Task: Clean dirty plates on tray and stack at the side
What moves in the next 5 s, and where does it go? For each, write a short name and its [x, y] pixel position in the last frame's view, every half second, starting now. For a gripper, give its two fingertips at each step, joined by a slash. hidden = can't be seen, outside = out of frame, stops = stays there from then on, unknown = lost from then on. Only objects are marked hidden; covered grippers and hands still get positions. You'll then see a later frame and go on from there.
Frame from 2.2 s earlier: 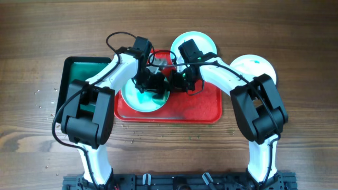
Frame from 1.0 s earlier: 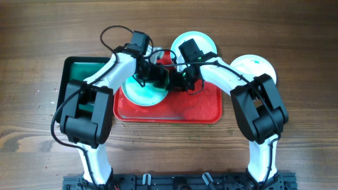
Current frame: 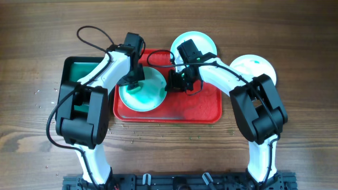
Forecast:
light blue plate: [143, 89] [143, 88] [143, 88] [155, 79] [164, 69] [165, 72] [164, 81] [162, 88] [204, 76] [261, 61] [258, 67]
green sponge: [134, 87] [132, 75] [129, 63] [126, 62] [127, 69] [128, 72] stops
robot's left gripper: [131, 81]/[131, 81] [130, 81]/[131, 81] [139, 70]/[139, 70] [122, 56]/[122, 56] [128, 65]/[128, 65] stops
robot's right gripper: [167, 90]/[167, 90] [163, 90]/[167, 90] [166, 90]/[166, 90] [179, 81]/[179, 81] [189, 67]/[189, 67] [189, 63]/[189, 63] [190, 62]/[190, 61] [176, 85]/[177, 85] [239, 60]/[239, 60] [285, 80]/[285, 80] [265, 77]/[278, 89]

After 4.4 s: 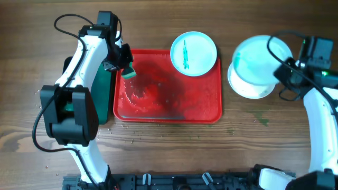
light blue plate: [262, 60] [258, 66] [255, 71] [252, 76] stops
light blue plate: [193, 53] [193, 53] [193, 53] [192, 55] [186, 61] [179, 79] [179, 86] [176, 89] [159, 81] [155, 80] [153, 78]
robot's right gripper: [285, 76]/[285, 76] [272, 83]/[278, 89] [234, 57]/[248, 64] [207, 60]/[217, 63] [210, 67]/[210, 67] [202, 82]/[203, 82] [193, 65]/[196, 63] [194, 75]/[194, 75] [182, 78]/[183, 78] [173, 73]/[181, 75] [175, 77]/[176, 78]

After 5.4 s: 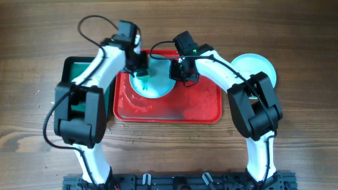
light blue plate: [153, 76] [152, 76] [152, 75] [152, 75] [152, 77] [155, 77] [155, 81] [154, 78] [153, 78] [153, 78] [162, 75]
green sponge: [142, 73] [151, 79] [139, 79] [151, 73] [141, 79] [149, 71] [153, 91] [154, 75] [160, 79] [146, 72] [130, 61]
robot's left gripper: [143, 66]/[143, 66] [154, 73]/[154, 73] [142, 74]/[142, 74] [153, 68]/[153, 68] [142, 82]/[142, 82] [152, 64]/[152, 64] [156, 89]/[156, 89] [153, 68]/[153, 68] [156, 86]/[156, 86] [145, 66]/[145, 66] [122, 47]/[122, 47]

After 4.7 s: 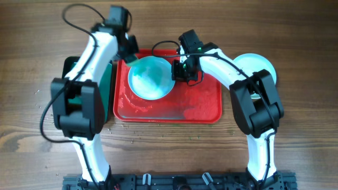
light blue plate: [152, 78] [169, 74] [187, 69] [204, 65] [186, 72] [199, 73] [258, 54] [252, 75] stops
green sponge: [132, 60] [130, 62] [128, 63] [126, 65] [126, 65] [126, 65] [127, 65] [126, 67] [109, 76] [96, 87] [95, 86]
robot's left gripper: [129, 52]/[129, 52] [122, 48]/[122, 48] [124, 56]/[124, 56] [124, 57]/[124, 57] [124, 57]/[124, 57] [124, 57]/[124, 57] [126, 58]/[126, 58] [128, 57]/[128, 57] [96, 68]/[96, 68] [93, 88]/[95, 86] [96, 63]/[111, 60]
robot's right gripper: [173, 79]/[174, 79] [190, 78]/[190, 78] [215, 67]/[215, 66] [215, 62]/[215, 62] [199, 71]/[199, 71] [220, 53]/[221, 53] [290, 78]/[290, 78] [265, 85]/[270, 90] [257, 56]/[272, 66] [237, 63]/[254, 69] [236, 66]/[254, 71]

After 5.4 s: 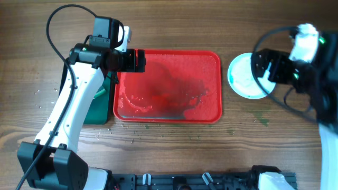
robot's left gripper: [118, 61]/[144, 62] [118, 61]/[144, 62] [119, 61]/[145, 62] [119, 61]/[145, 62] [119, 61]/[145, 62] [119, 61]/[145, 62] [118, 55]/[145, 57] [95, 75]/[125, 81] [92, 93]/[121, 97] [94, 98]/[123, 102] [95, 98]/[124, 103]
robot's right gripper: [252, 56]/[282, 60] [264, 75]/[291, 89] [259, 78]/[281, 83] [242, 95]/[268, 90] [237, 98]/[264, 95] stops

